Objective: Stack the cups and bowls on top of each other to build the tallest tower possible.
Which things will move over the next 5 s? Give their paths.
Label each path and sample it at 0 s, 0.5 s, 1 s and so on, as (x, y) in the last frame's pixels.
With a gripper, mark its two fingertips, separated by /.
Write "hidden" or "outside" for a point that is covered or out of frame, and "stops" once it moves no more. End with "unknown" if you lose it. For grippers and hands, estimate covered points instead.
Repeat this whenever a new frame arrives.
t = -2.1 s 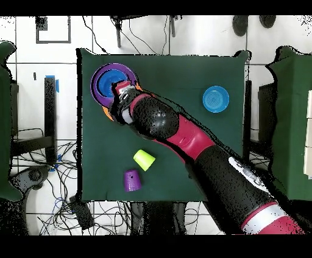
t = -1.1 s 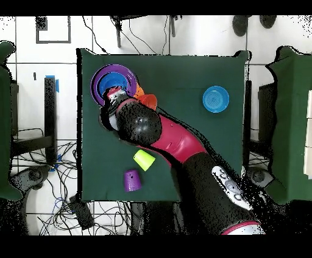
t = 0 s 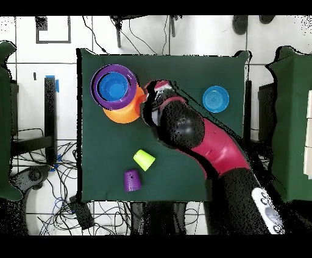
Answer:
gripper: (158, 82)/(162, 93) (171, 96)/(173, 106) (156, 109)/(159, 118) (132, 126)/(135, 133) (124, 140)/(127, 146) (126, 149)/(129, 155) (125, 154)/(128, 159) (130, 153)/(132, 159) (139, 154)/(141, 160) (146, 154)/(148, 160) (152, 150)/(154, 156)

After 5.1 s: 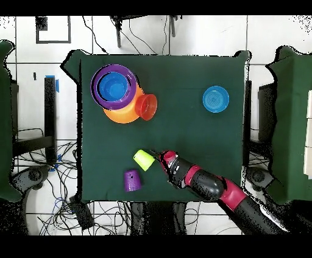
lime green cup: (144, 160) (144, 160) (144, 160) (144, 160) (144, 160) (144, 160) (142, 162) (142, 162) (141, 164) (141, 169) (146, 170)
purple cup: (132, 180) (132, 180) (132, 180) (132, 180) (132, 180) (132, 180) (132, 180) (132, 180) (130, 182) (125, 186) (121, 189)
gripper: (154, 149)/(156, 155) (158, 152)/(160, 158) (156, 151)/(157, 157) (151, 150)/(152, 156) (150, 150)/(152, 156) (152, 151)/(153, 157) (154, 155)/(155, 161) (150, 160)/(150, 166) (145, 164)/(146, 166) (145, 165)/(145, 165) (148, 169)/(148, 169)

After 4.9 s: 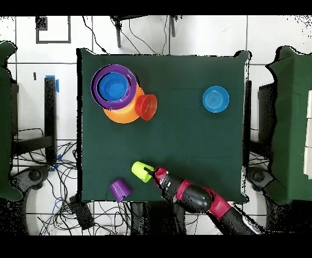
lime green cup: (143, 171) (156, 166) (174, 149) (185, 127) (176, 108) (170, 88) (174, 64) hidden hidden hidden hidden
purple cup: (120, 189) (125, 186) (133, 177) (136, 173) (135, 173) (132, 177) (128, 183) (127, 184) (130, 181) (132, 179) (131, 179)
gripper: (146, 168)/(146, 168) (158, 164)/(158, 164) (175, 147)/(175, 147) (189, 125)/(189, 125) (175, 105)/(175, 105) (154, 82)/(154, 82) (145, 58)/(145, 58) (138, 29)/(138, 29) (131, 12)/(131, 12) (126, 11)/(126, 11) (142, 13)/(142, 13)

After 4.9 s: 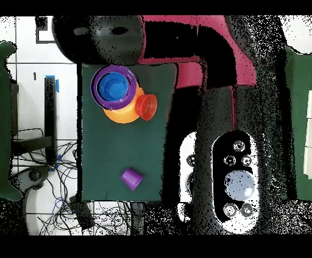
gripper: (137, 12)/(137, 12) (153, 21)/(153, 21) (154, 24)/(154, 24) (156, 23)/(156, 23) (156, 19)/(156, 19) (151, 16)/(151, 16) (139, 15)/(139, 15) (126, 14)/(126, 14) (120, 16)/(120, 16) (121, 27)/(121, 27) (116, 38)/(116, 38)

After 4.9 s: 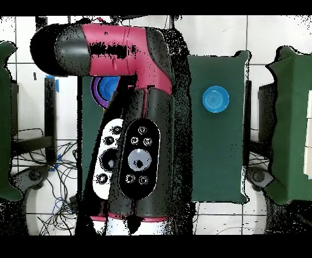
lime green cup: hidden hidden hidden hidden hidden hidden (117, 71) (118, 73) (118, 76) (114, 77) (113, 77)
gripper: (117, 36)/(117, 36) (111, 43)/(111, 43) (108, 48)/(108, 48) (108, 58)/(108, 58) (107, 65)/(107, 65) (105, 66)/(105, 66) (109, 64)/(109, 64) (113, 67)/(113, 67) (113, 70)/(113, 70) (107, 70)/(107, 70) (105, 70)/(105, 70)

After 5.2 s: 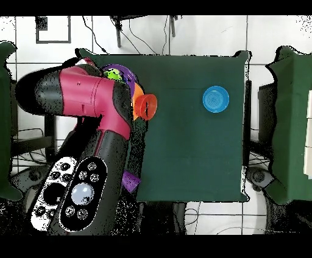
lime green cup: (113, 77) (114, 79) (115, 82) (116, 83) stops
gripper: (105, 70)/(105, 70) (107, 72)/(107, 72) (108, 75)/(108, 75) (109, 76)/(109, 76) (108, 76)/(108, 76) (108, 77)/(108, 77) (107, 77)/(107, 77) (103, 73)/(111, 83) (103, 73)/(111, 83) (102, 72)/(110, 82) (99, 68)/(107, 79)

